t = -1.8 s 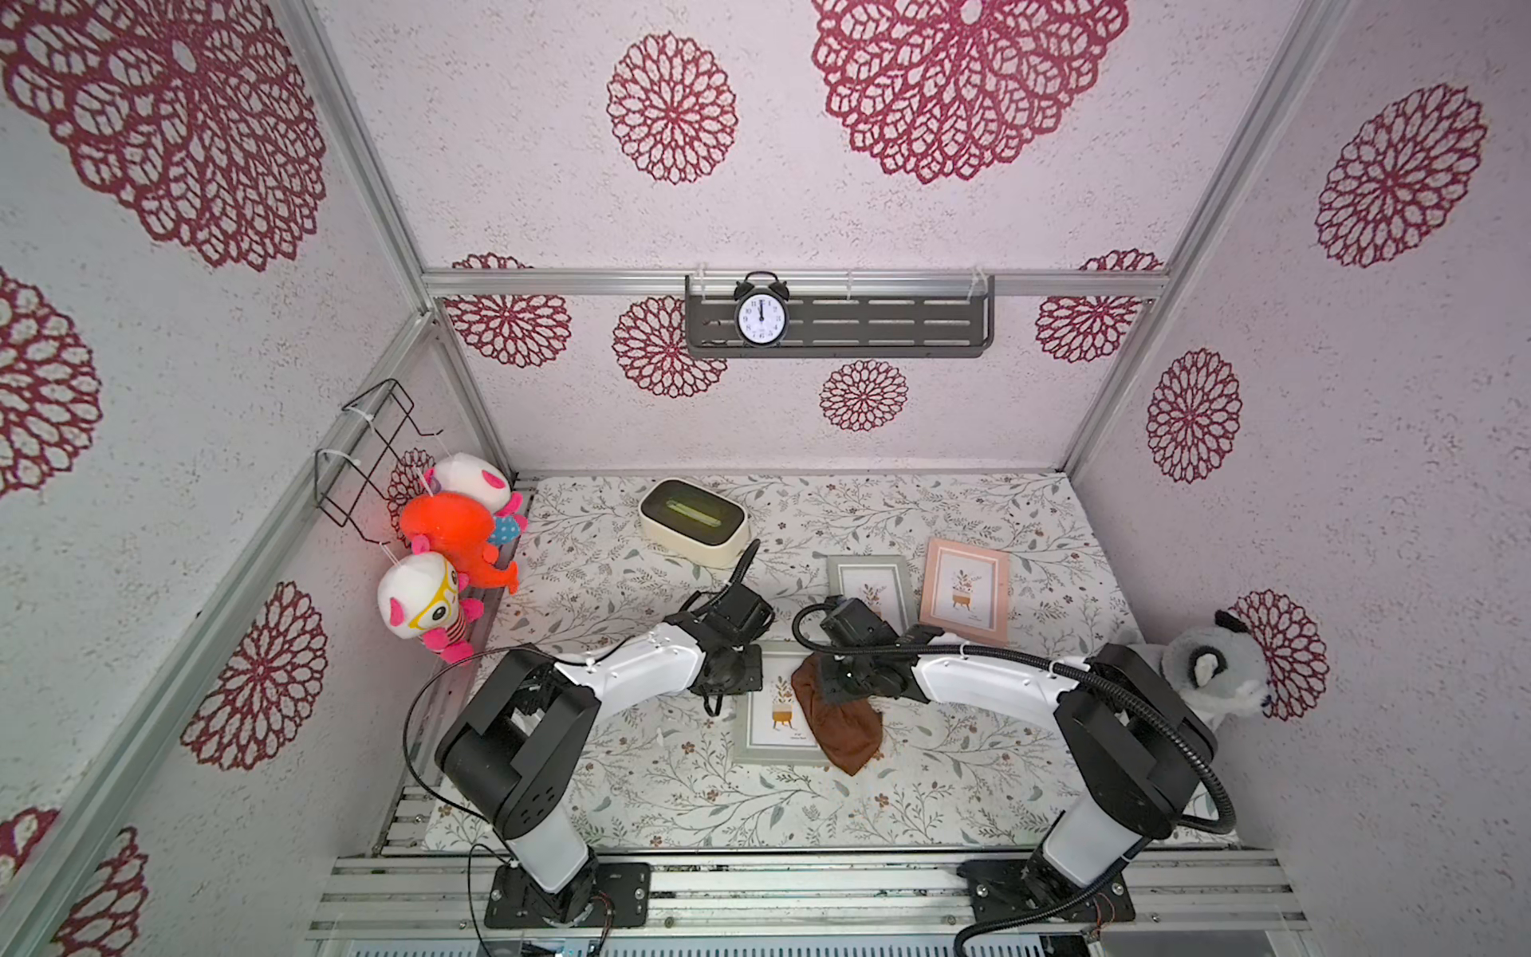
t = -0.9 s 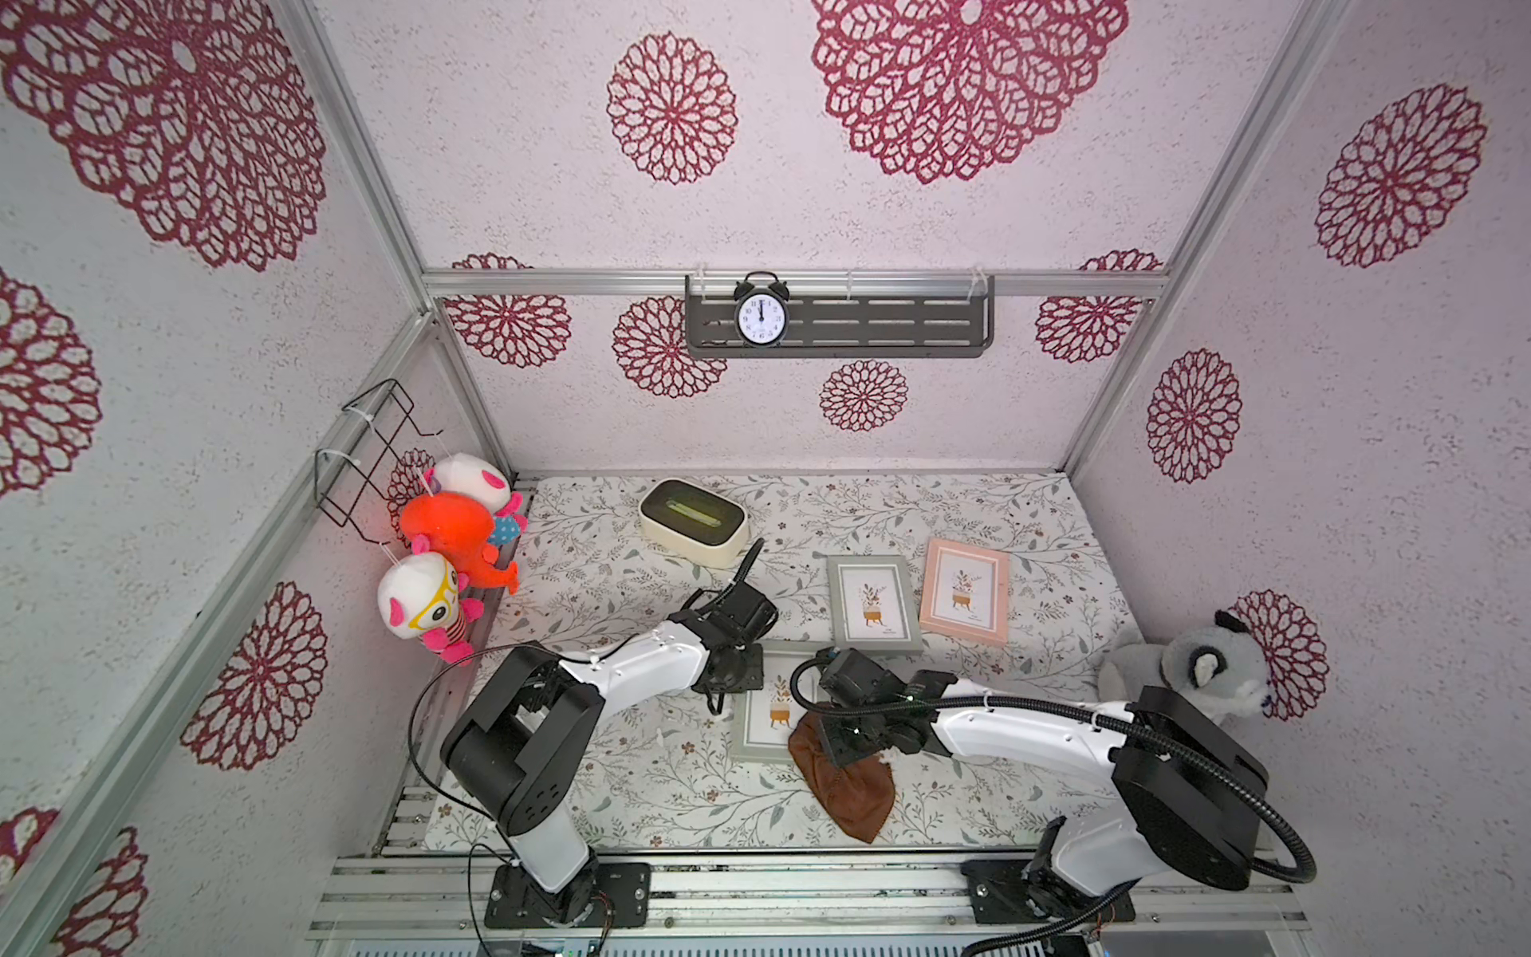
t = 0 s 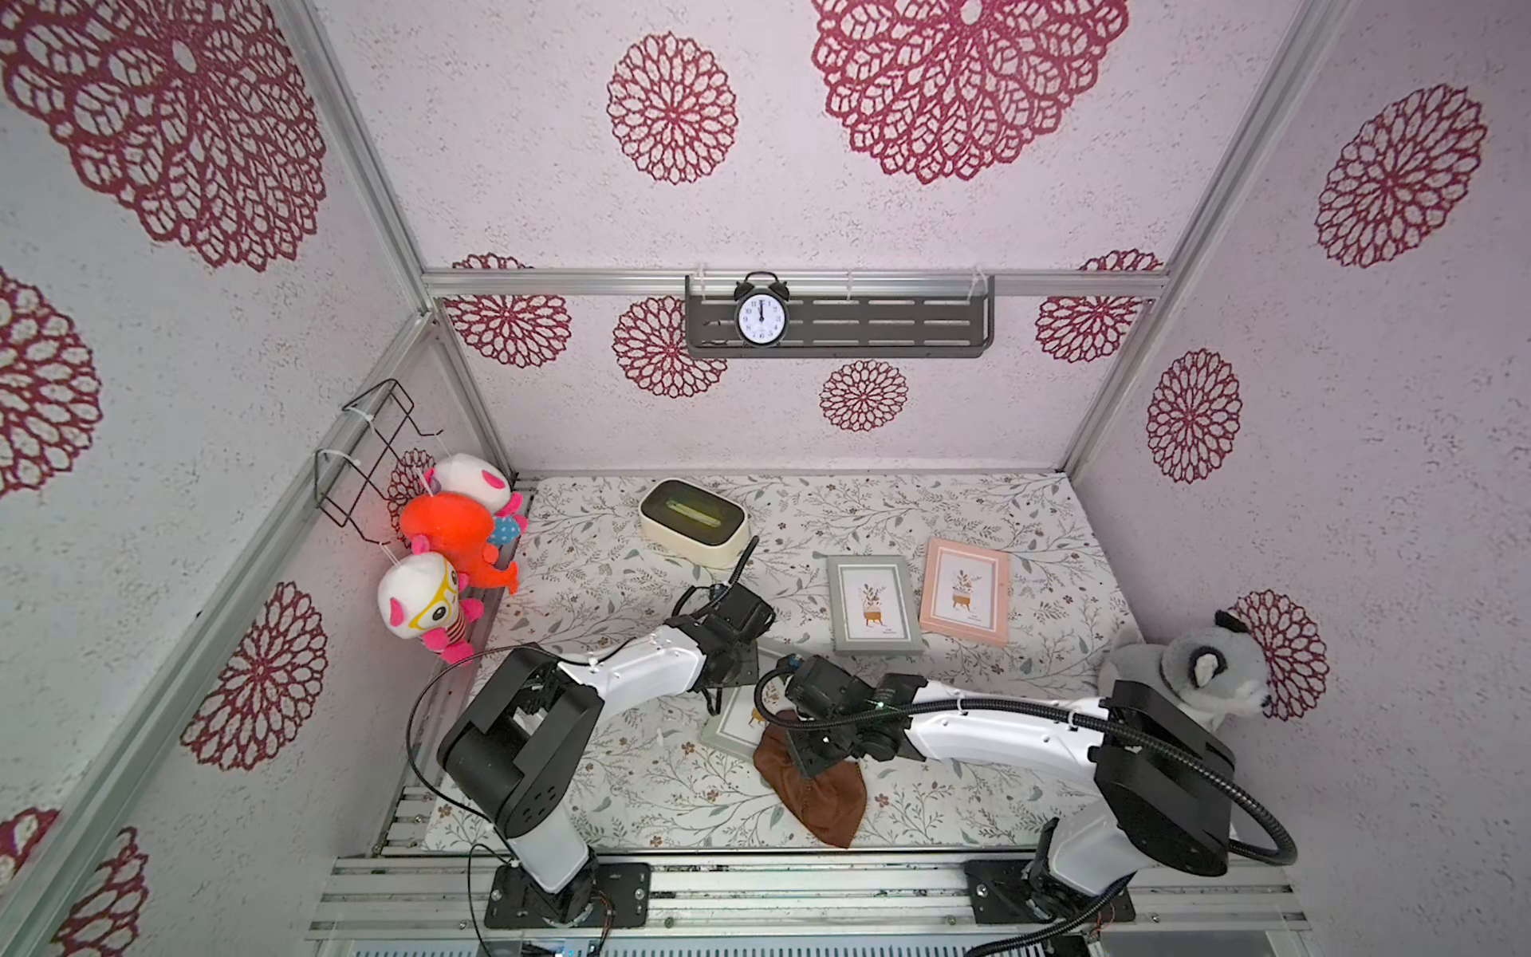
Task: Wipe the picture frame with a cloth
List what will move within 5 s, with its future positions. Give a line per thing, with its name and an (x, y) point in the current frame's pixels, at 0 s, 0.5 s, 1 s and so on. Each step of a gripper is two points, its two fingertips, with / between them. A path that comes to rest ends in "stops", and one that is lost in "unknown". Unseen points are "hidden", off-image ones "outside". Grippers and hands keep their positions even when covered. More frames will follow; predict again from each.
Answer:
brown cloth: (811, 785) (806, 770) (804, 773) (809, 780) (813, 758) (800, 719) (797, 703) (795, 719) (798, 747) (797, 760) (815, 775)
grey picture frame with deer print: (758, 706) (775, 708) (777, 708) (780, 708) (782, 711) (784, 710) (788, 709) (794, 704) stops
robot's left gripper: (731, 675)/(733, 675) (748, 682)/(750, 682) (748, 682)/(750, 682) (753, 682)/(757, 681) (734, 711)/(747, 709) (740, 713)/(748, 712) stops
robot's right gripper: (791, 753)/(795, 751) (786, 745)/(790, 743) (784, 749)/(788, 747) (788, 753)/(792, 751) (797, 726)/(800, 725) (770, 688)/(774, 687) (771, 677)/(775, 677) (769, 684)/(773, 684) (776, 727)/(779, 726) (768, 734)/(772, 733) (802, 755)/(806, 754)

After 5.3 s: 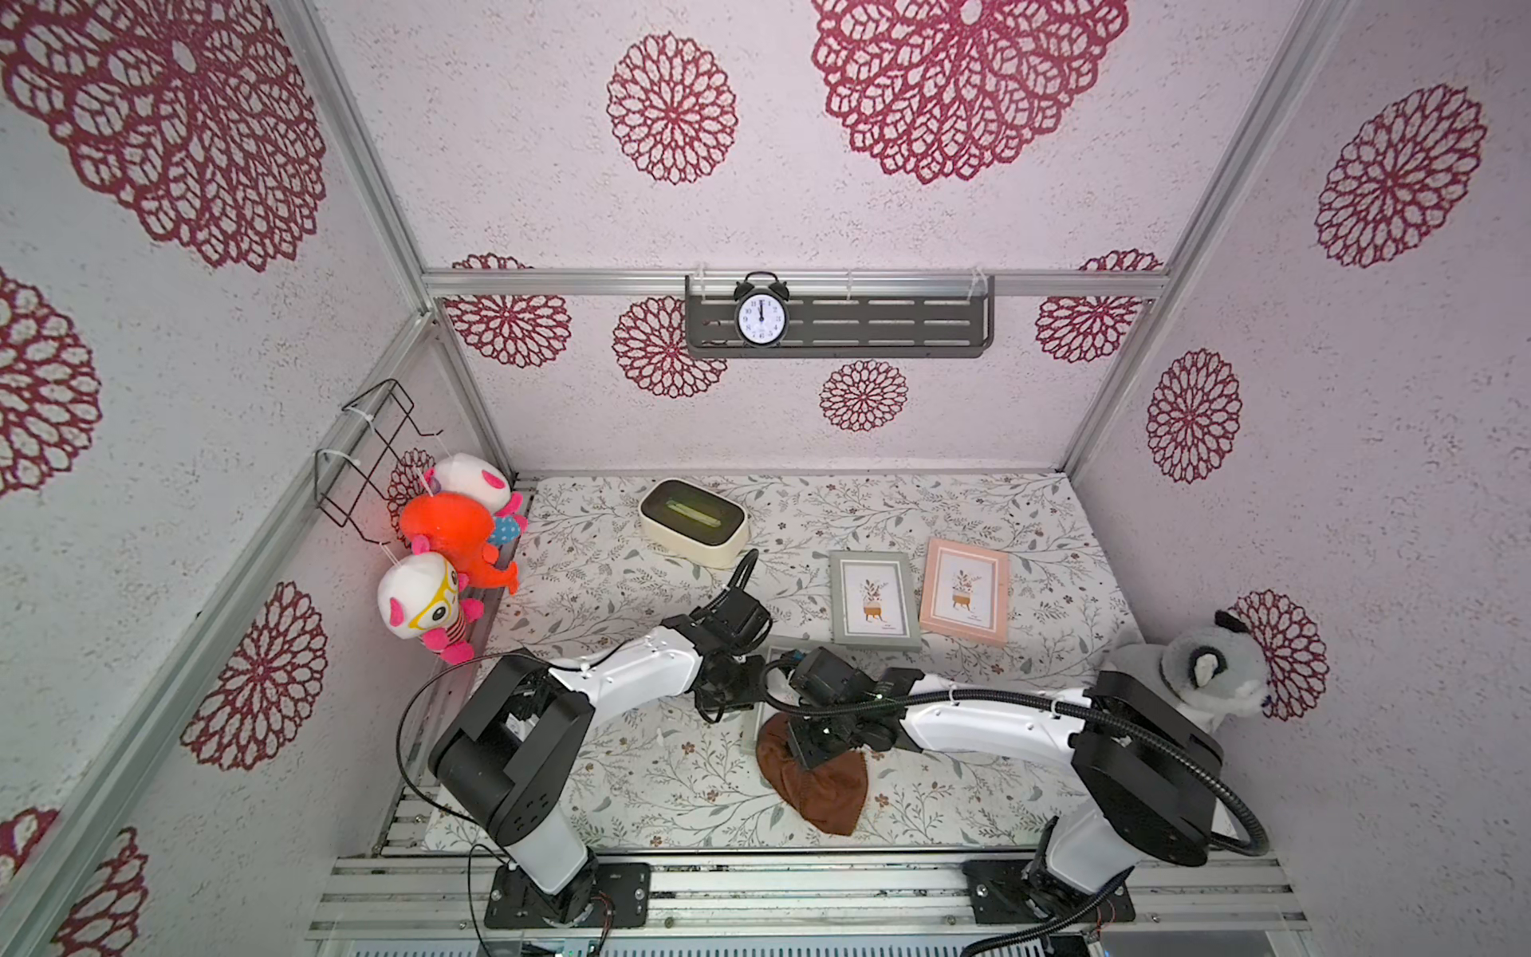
brown cloth: (811, 773) (832, 773) (860, 745) (866, 733) (856, 736) (856, 739) (863, 737) (882, 743) (887, 744) (830, 730) (759, 707)
robot's left gripper: (748, 707)/(752, 707) (749, 707)/(752, 707) (754, 707)/(757, 706) (755, 706)/(758, 706) (745, 704)/(749, 703) (743, 703)/(749, 703) (737, 706)/(746, 705) (748, 659)/(769, 659) (791, 629)/(814, 632) (741, 664)/(767, 663) (669, 661)/(703, 649)
robot's right gripper: (790, 749)/(794, 748) (811, 750)/(815, 749) (842, 732)/(847, 731) (848, 703)/(852, 703) (835, 708)/(839, 707) (832, 715)/(836, 714) (841, 711)/(845, 710) (863, 715)/(867, 714) (880, 723)/(884, 722) (817, 696)/(821, 696) (738, 681)/(741, 681)

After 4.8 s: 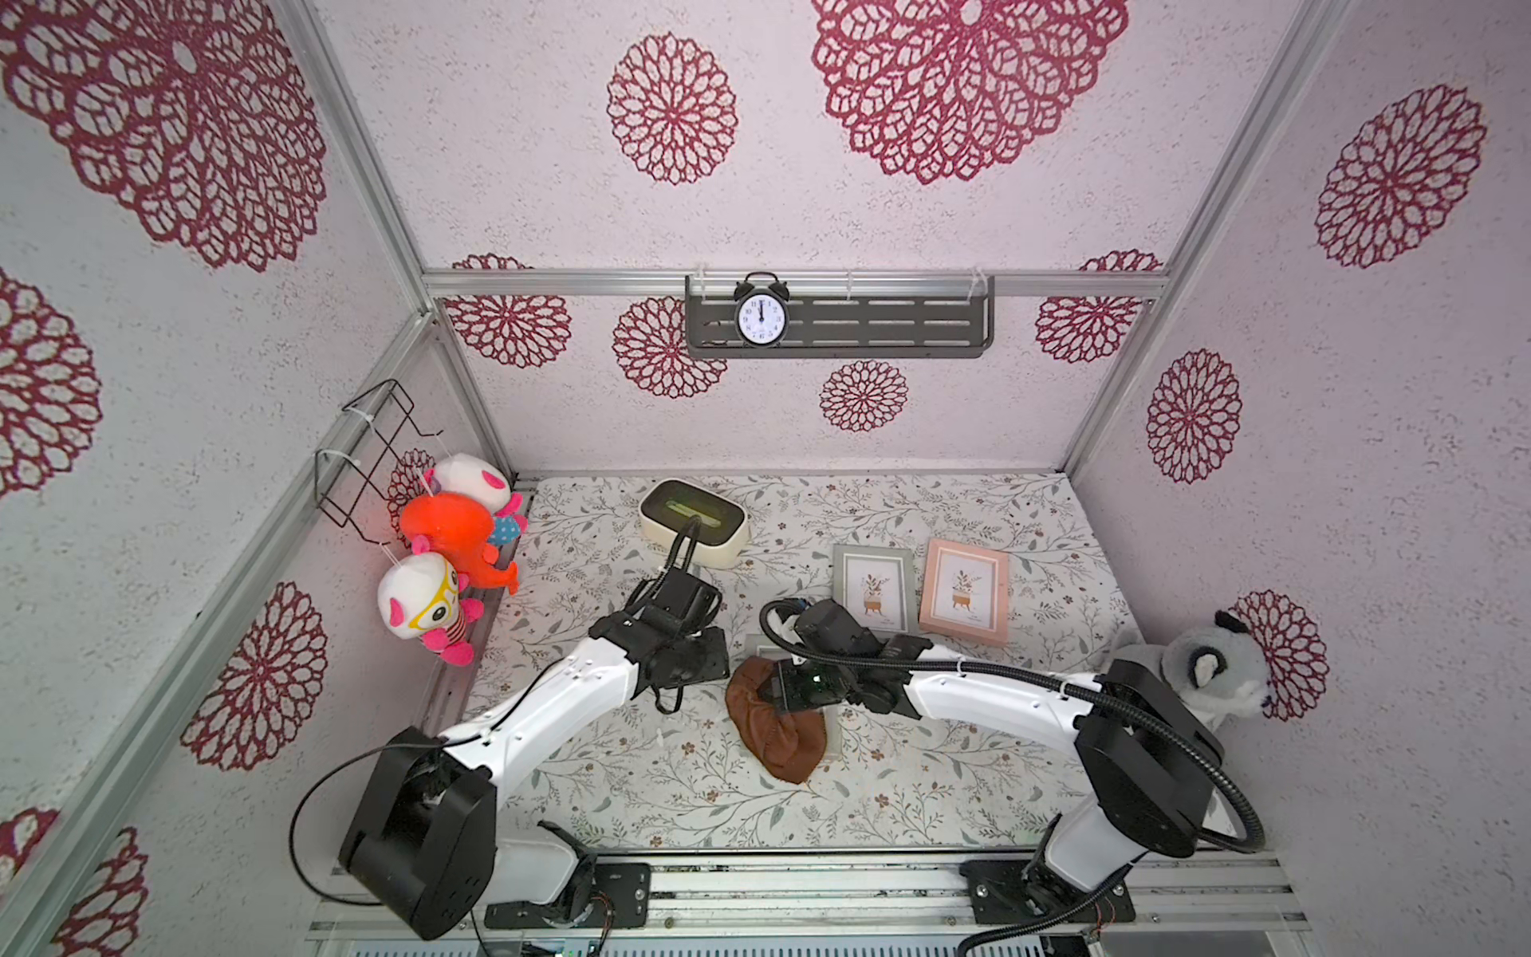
brown cloth: (777, 718) (732, 690) (698, 671) (694, 671) (696, 675) (704, 678) (717, 678) (715, 679) (690, 696) stops
robot's left gripper: (695, 665)/(726, 658) (649, 673)/(687, 656) (639, 694)/(683, 670) (642, 691)/(686, 665) (627, 685)/(661, 652) (634, 672)/(669, 637) (655, 669)/(693, 637) (662, 671)/(700, 643) (608, 684)/(650, 649) (647, 698)/(682, 662) (672, 698)/(702, 667)
robot's right gripper: (762, 691)/(765, 691) (711, 663)/(715, 663) (684, 641)/(686, 642) (672, 627)/(674, 629) (688, 648)/(690, 650) (694, 656)/(723, 659) (697, 638)/(746, 637) (725, 666)/(768, 666) (661, 695)/(694, 686) (689, 711)/(716, 705) (692, 706)/(719, 702)

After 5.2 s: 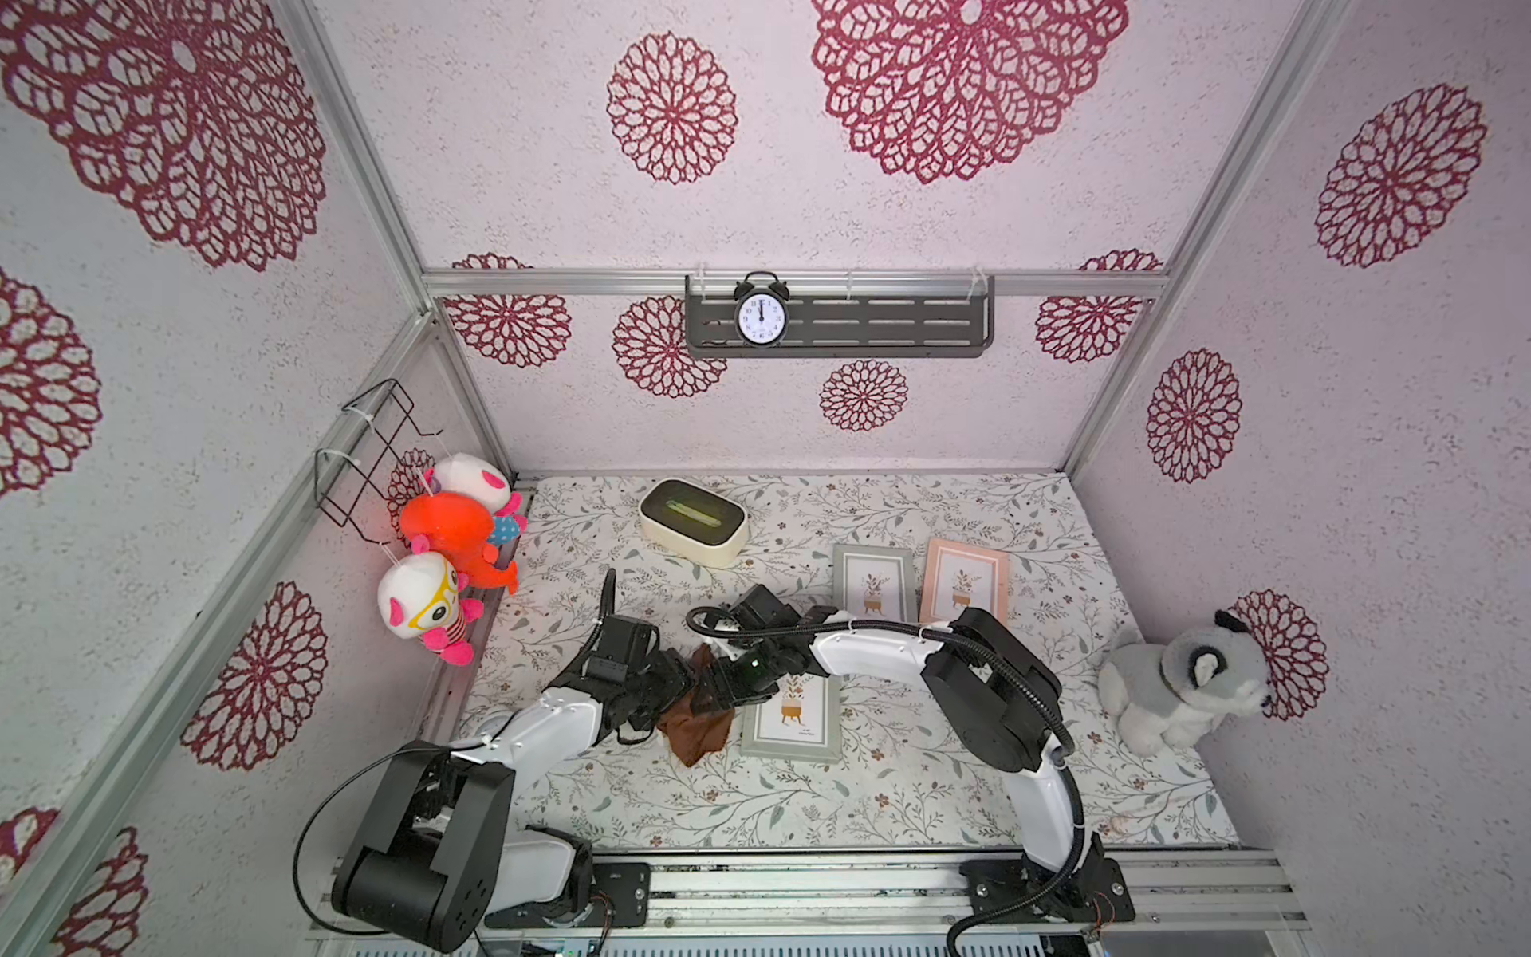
brown cloth: (694, 708) (706, 702) (695, 705) (693, 717) (701, 729) (706, 735) (707, 738) (703, 713) (714, 683) (734, 684) (733, 689)
robot's left gripper: (674, 701)/(700, 675) (694, 686)/(696, 685) (682, 699)/(684, 697) (682, 700)/(685, 699) (670, 718)/(703, 707) (684, 721)/(725, 718) (712, 717)/(717, 717) (681, 702)/(686, 701) (719, 648)/(723, 647) (740, 664)/(745, 663) (738, 674)/(742, 674)
robot's right gripper: (693, 706)/(720, 701) (697, 696)/(741, 688) (737, 679)/(784, 670) (834, 693)/(875, 698) (844, 695)/(864, 698) (841, 691)/(859, 693) (836, 688)/(850, 690) (827, 683)/(838, 684) (823, 681)/(833, 682) stops

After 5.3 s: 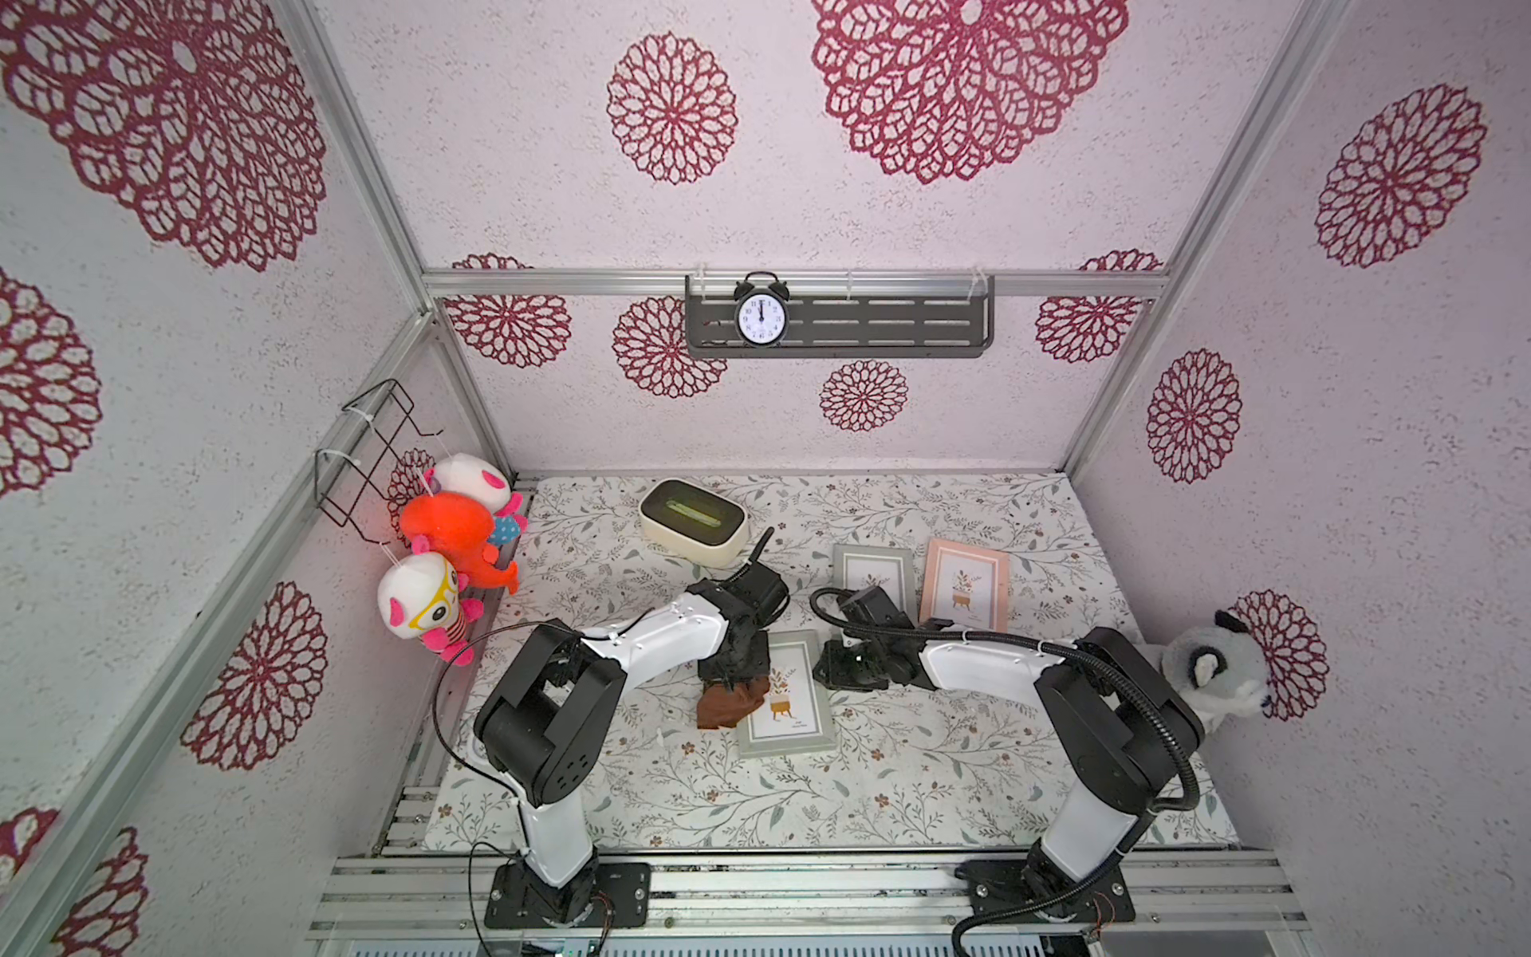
brown cloth: (732, 691) (730, 691) (730, 691) (728, 689) (721, 671) (719, 681) (721, 684) (720, 666) (728, 690) (736, 727) (733, 733)
robot's left gripper: (737, 673)/(741, 673) (735, 672)/(739, 672) (735, 673)/(739, 672) (735, 672)/(740, 671) (715, 639)/(719, 638) (722, 664)/(726, 664) (724, 679)/(729, 679) (723, 644)/(727, 644) (727, 678)/(732, 679) (764, 718)/(769, 719) (775, 719)/(780, 720)

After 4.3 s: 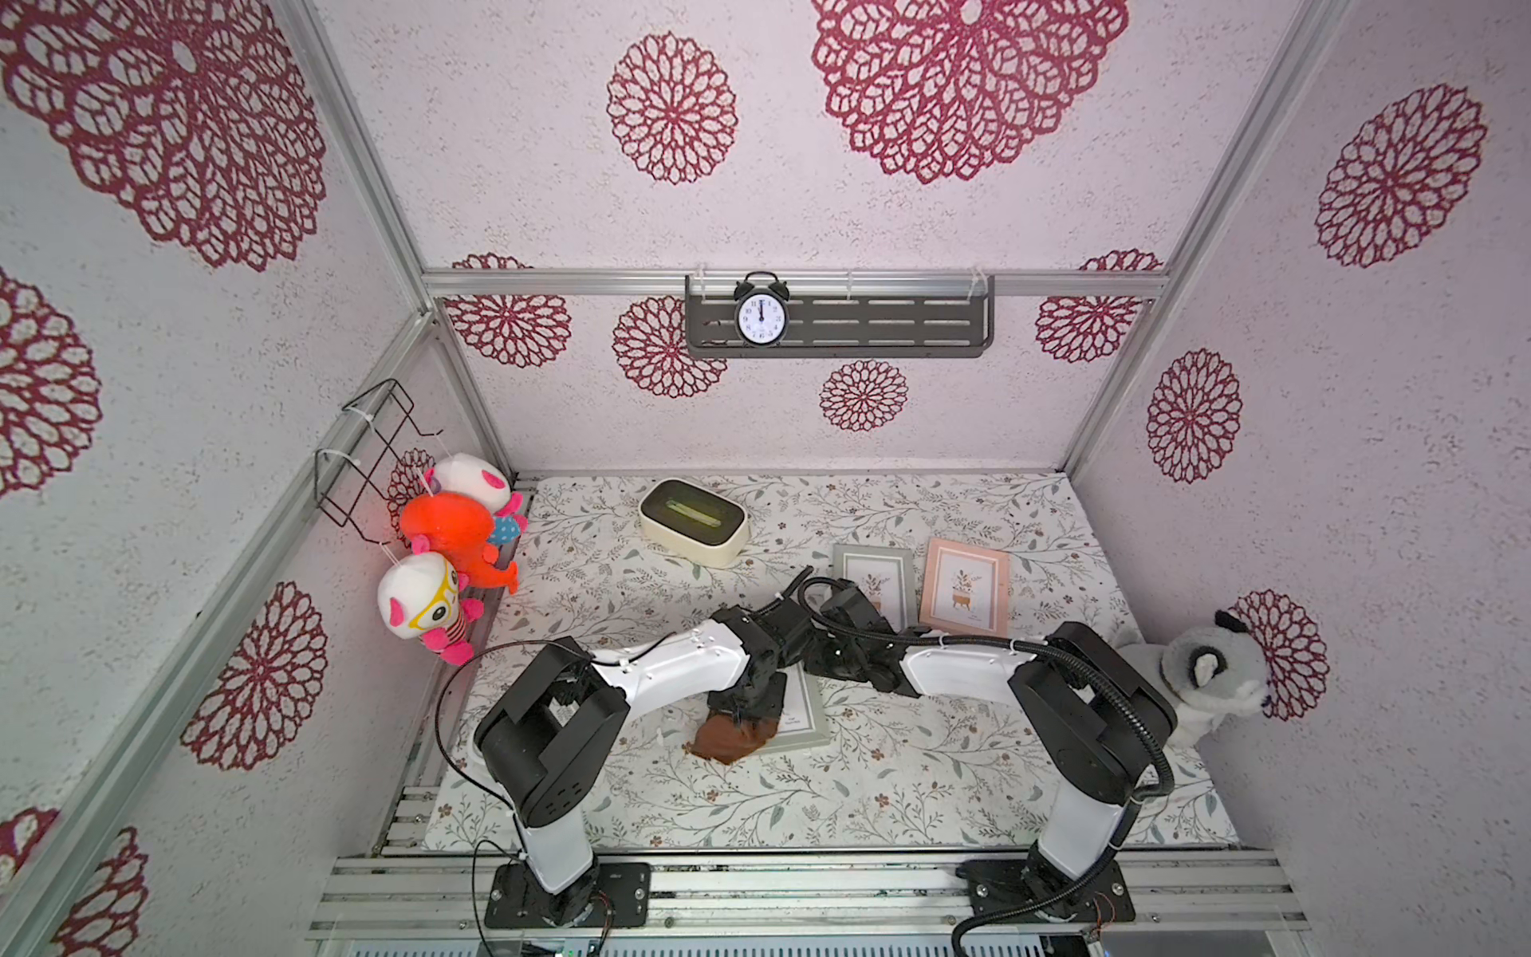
brown cloth: (737, 725) (734, 731) (730, 738) (727, 744) (731, 740) (735, 736) (751, 742) (745, 752) stops
grey picture frame with deer print: (773, 689) (767, 693) (762, 697) (756, 701) (756, 699) (756, 697) (756, 696) (756, 698) (751, 699) stops
robot's left gripper: (748, 711)/(753, 712) (781, 711)/(785, 712) (746, 729)/(751, 730) (739, 720)/(744, 721) (738, 713)/(742, 713) (744, 691)/(749, 691) (771, 728)/(776, 729) (762, 740)/(767, 741) (762, 739)/(767, 740) (753, 742)/(758, 743) (725, 743)/(730, 743)
robot's right gripper: (803, 658)/(811, 659) (800, 659)/(809, 661) (792, 667)/(800, 669) (777, 678)/(797, 680) (772, 665)/(785, 667) (783, 664)/(794, 666) (793, 667)/(804, 669) (796, 668)/(807, 670) (790, 667)/(805, 670) stops

